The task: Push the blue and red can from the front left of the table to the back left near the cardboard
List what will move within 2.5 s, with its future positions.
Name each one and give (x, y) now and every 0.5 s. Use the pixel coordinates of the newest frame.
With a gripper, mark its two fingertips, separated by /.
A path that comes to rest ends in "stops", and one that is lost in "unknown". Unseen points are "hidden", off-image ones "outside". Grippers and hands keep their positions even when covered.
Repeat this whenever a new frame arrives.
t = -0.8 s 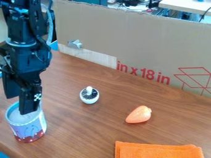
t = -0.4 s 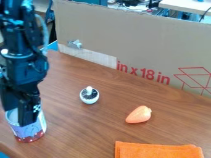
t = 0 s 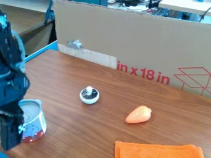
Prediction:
blue and red can: (26, 121) (33, 111) (40, 100) (45, 90) (48, 82) (51, 73)
black robot gripper: (0, 130)/(11, 147) (8, 122)/(22, 134) (16, 114)/(34, 120) (20, 107)/(38, 112) (21, 100)/(37, 107) (22, 92)/(36, 102)

